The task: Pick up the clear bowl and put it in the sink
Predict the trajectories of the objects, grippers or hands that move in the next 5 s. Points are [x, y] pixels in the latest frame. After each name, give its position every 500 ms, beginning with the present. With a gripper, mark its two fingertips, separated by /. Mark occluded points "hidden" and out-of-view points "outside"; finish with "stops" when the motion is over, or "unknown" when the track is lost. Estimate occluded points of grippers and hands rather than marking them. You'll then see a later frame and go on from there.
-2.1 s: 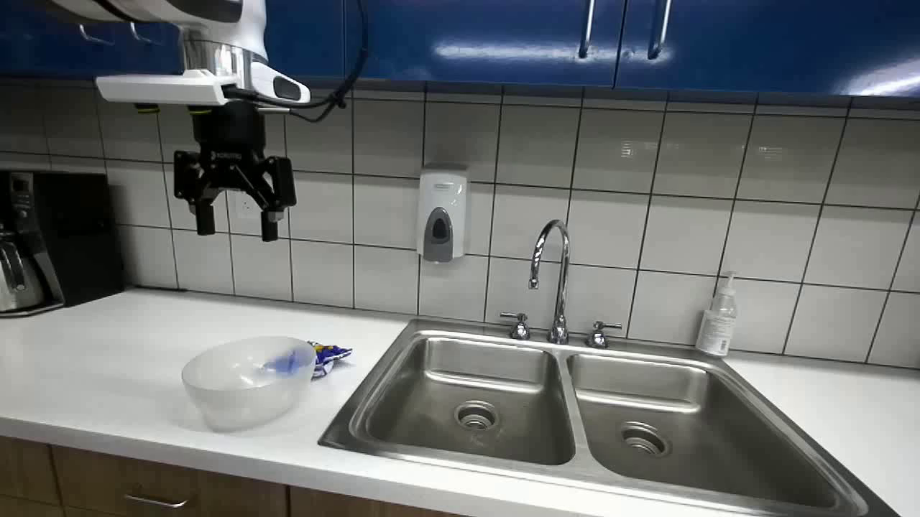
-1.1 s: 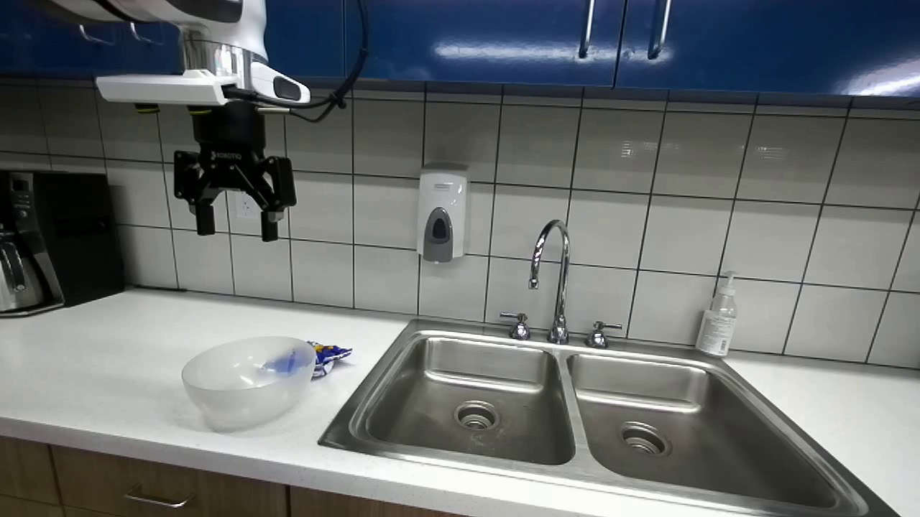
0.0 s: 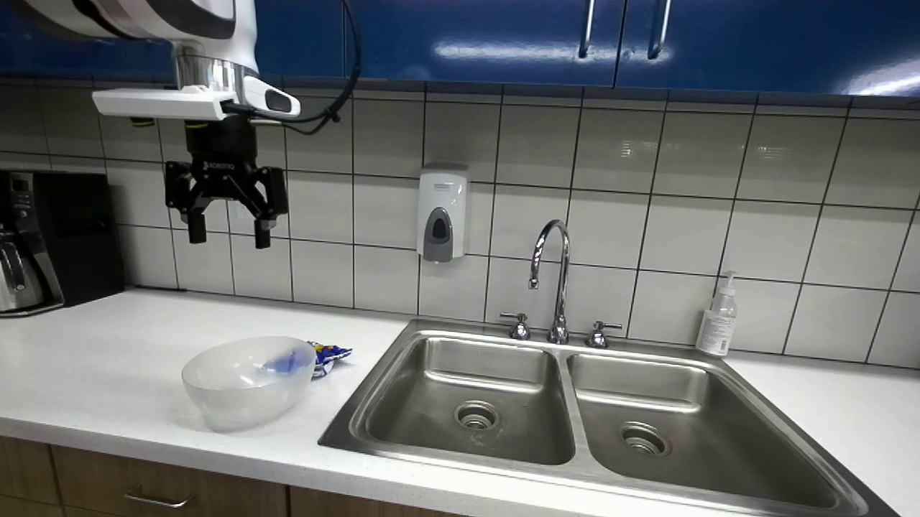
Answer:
gripper: [264, 247]/[202, 243] [246, 268]/[183, 266] [239, 290]/[177, 290] [221, 315]/[159, 317] [213, 324]/[152, 325] [199, 327]/[137, 329] [202, 344]/[144, 347] [215, 354]/[159, 358] [222, 366]/[173, 369] [212, 370]/[194, 372] [213, 368]/[210, 368]

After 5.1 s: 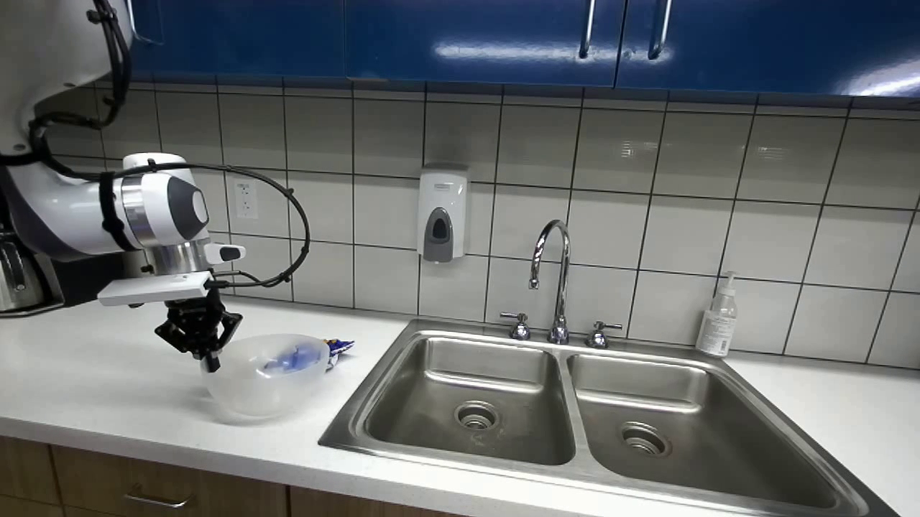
clear plastic bowl: [264, 375] [261, 351] [264, 328] [295, 310] [356, 311] [408, 326] [447, 342] [472, 361] [490, 383] [494, 398] [490, 407]
gripper: [213, 369]/[210, 369] [210, 360]/[207, 361] [204, 316]/[201, 317] [242, 302]/[239, 303] [312, 300]/[310, 300] [366, 315]/[364, 316] [407, 329]/[405, 329] [428, 346]/[427, 346] [448, 370]/[446, 370] [450, 385]/[449, 385] [446, 397]/[445, 397]

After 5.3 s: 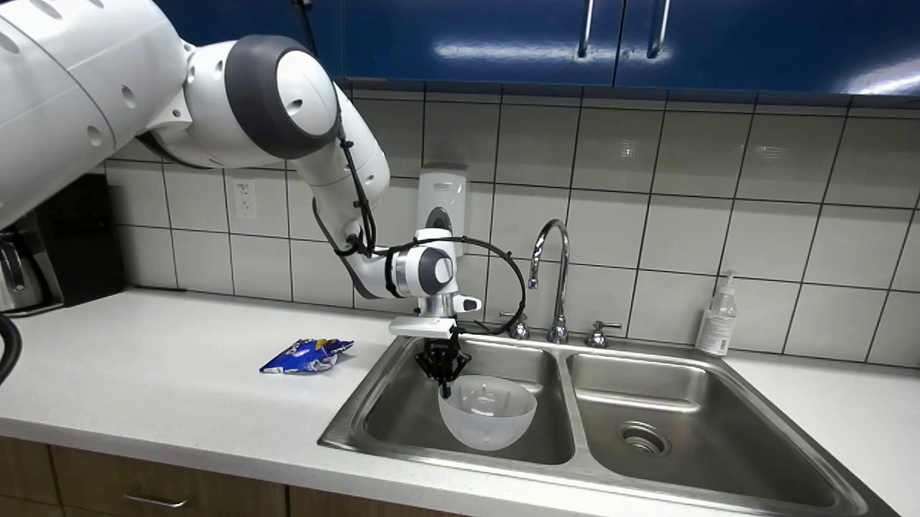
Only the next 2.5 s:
gripper: [446, 398]/[445, 398] [453, 398]/[439, 397] [465, 382]/[431, 379] [474, 364]/[436, 360] [462, 355]/[420, 349] [403, 355]/[357, 348]

